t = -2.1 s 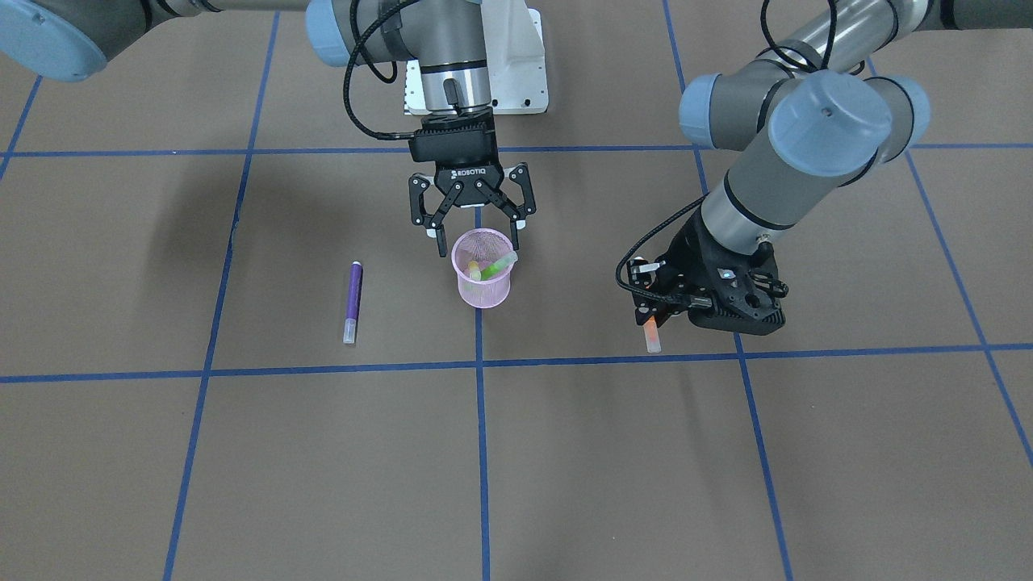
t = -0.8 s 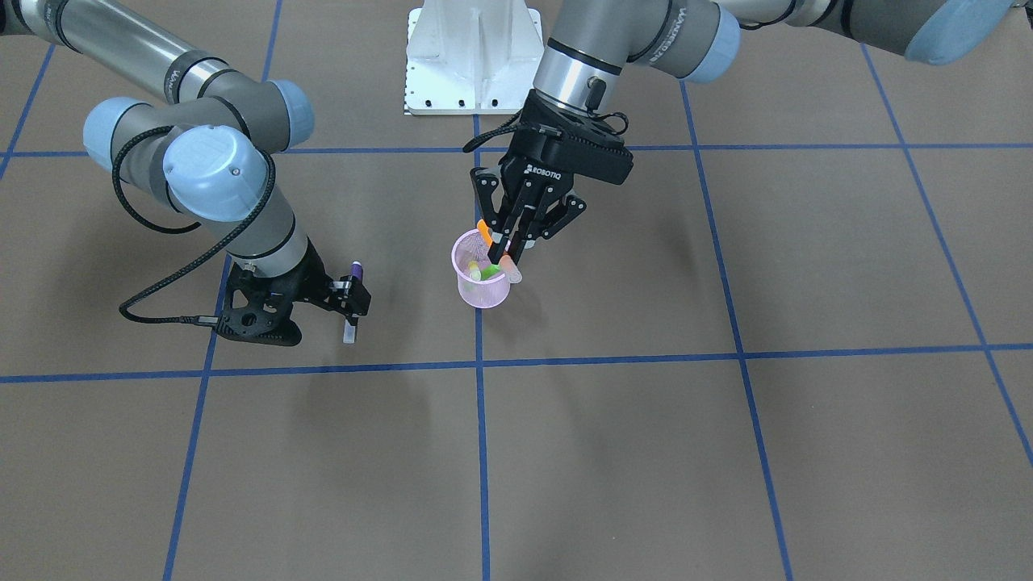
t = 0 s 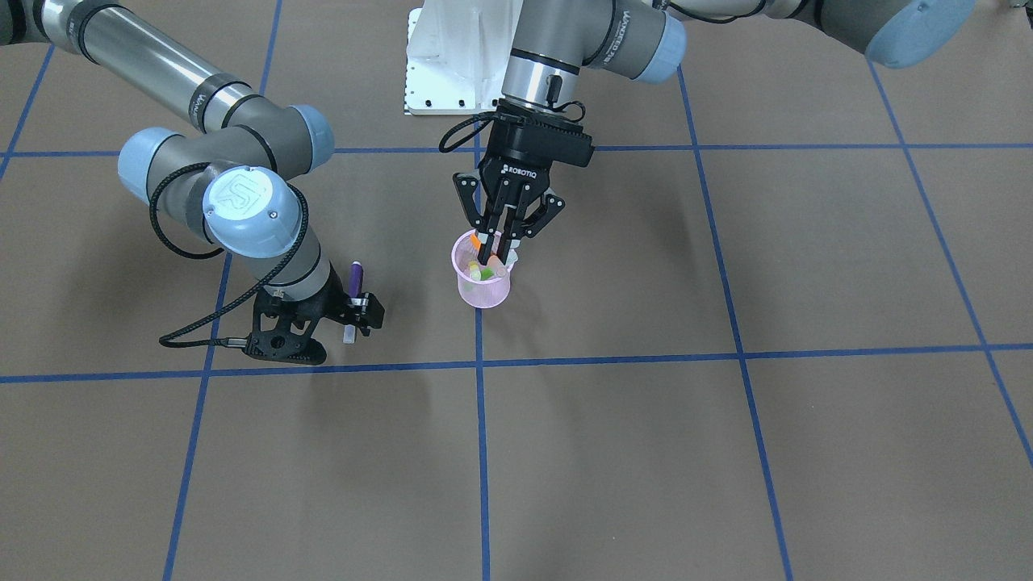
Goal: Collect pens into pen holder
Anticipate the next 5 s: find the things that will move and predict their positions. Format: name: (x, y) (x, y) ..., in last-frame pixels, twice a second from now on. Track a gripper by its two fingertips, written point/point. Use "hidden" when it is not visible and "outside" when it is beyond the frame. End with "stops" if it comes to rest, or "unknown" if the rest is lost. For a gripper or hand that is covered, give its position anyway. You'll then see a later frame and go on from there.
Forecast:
orange highlighter pen: (489, 258) (492, 271) (495, 283) (496, 293) (492, 287) (488, 281) (484, 276) stops
robot's left gripper: (496, 267)/(483, 265) (503, 280)/(491, 278) (507, 309)/(494, 308) (506, 307)/(494, 306) (501, 300)/(489, 298) (505, 292)/(493, 290) (504, 288)/(485, 285) (524, 280)/(464, 270) (521, 266)/(456, 250) (589, 284)/(521, 267) (636, 292)/(568, 274)
robot's right gripper: (367, 330)/(307, 325) (382, 317)/(324, 314) (382, 315)/(324, 312) (383, 315)/(325, 312) (385, 314)/(327, 311) (386, 313)/(327, 311) (383, 314)/(325, 312) (382, 315)/(324, 312) (384, 319)/(326, 317) (382, 321)/(329, 319) (373, 322)/(335, 321)

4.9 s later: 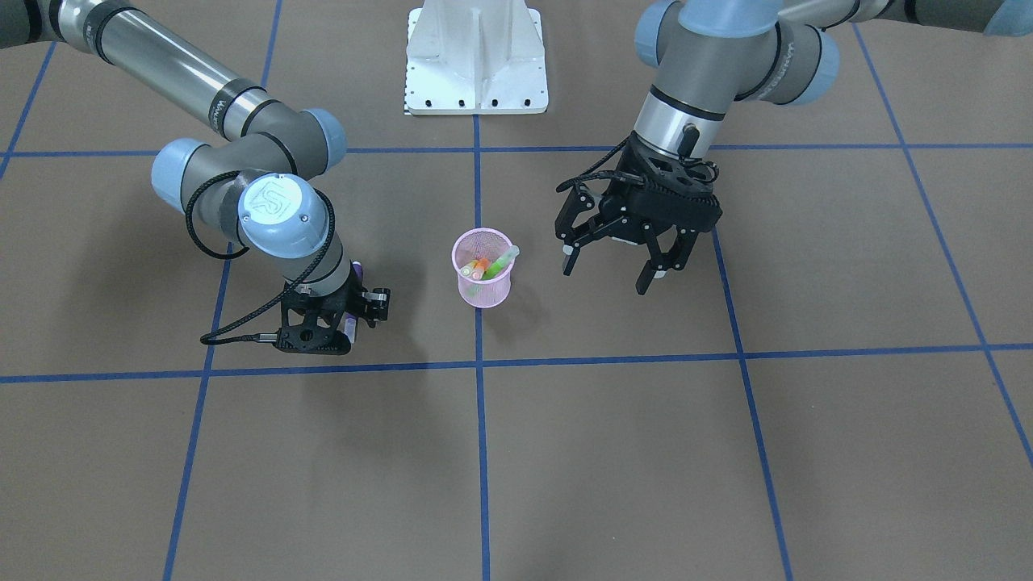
purple highlighter pen: (352, 302) (352, 302) (352, 302) (352, 302) (352, 302) (352, 302) (354, 301) (357, 300) (359, 298) (371, 291) (413, 275)
robot's left gripper: (635, 292)/(567, 274) (639, 292)/(571, 274) (640, 292)/(572, 274) (640, 293)/(572, 275) (639, 293)/(572, 275) (638, 293)/(570, 275) (639, 293)/(571, 275) (640, 294)/(573, 276) (685, 304)/(615, 290) (798, 321)/(727, 308) (854, 333)/(783, 322)
robot's right gripper: (374, 322)/(335, 321) (370, 324)/(334, 322) (369, 324)/(335, 322) (369, 324)/(336, 323) (368, 324)/(337, 322) (363, 325)/(340, 323) (360, 325)/(347, 324) (362, 323)/(351, 323) (364, 317)/(352, 318) (389, 305)/(375, 308) (459, 282)/(445, 285)

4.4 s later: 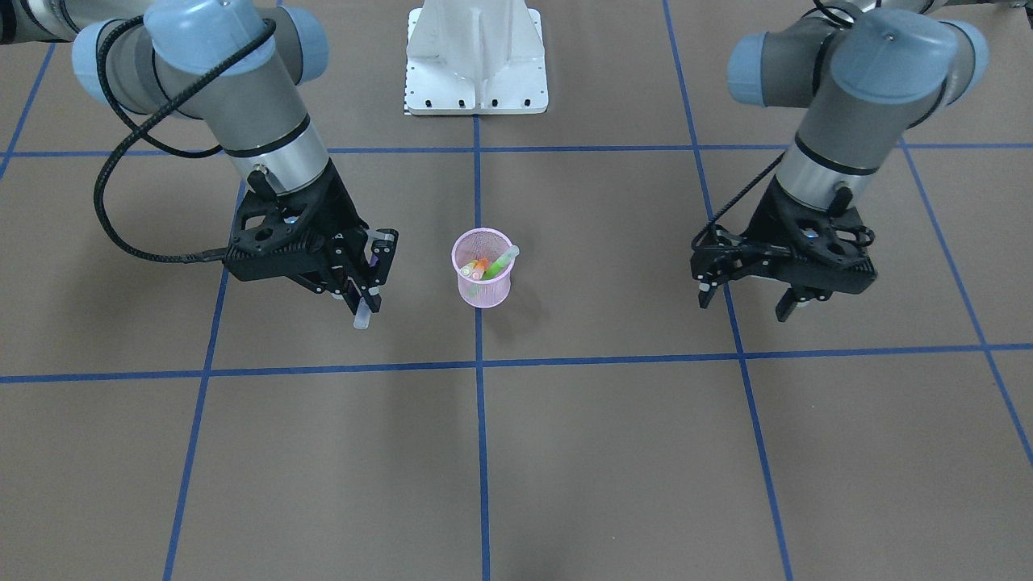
purple highlighter pen: (362, 295) (403, 279) (444, 263) (478, 252) (479, 261) (481, 270) stops
robot's left gripper: (772, 317)/(701, 304) (849, 331)/(777, 319) (861, 336)/(790, 325) (864, 340)/(794, 330) (866, 341)/(796, 332) (868, 345)/(798, 337) (947, 361)/(872, 348) outside/(994, 342) outside outside outside
robot's right gripper: (379, 307)/(365, 309) (446, 289)/(432, 293) (483, 261)/(469, 264) (487, 257)/(474, 259) (489, 259)/(475, 261) (515, 240)/(462, 250) (485, 229)/(415, 241) (295, 267)/(211, 278) (48, 273)/outside outside outside

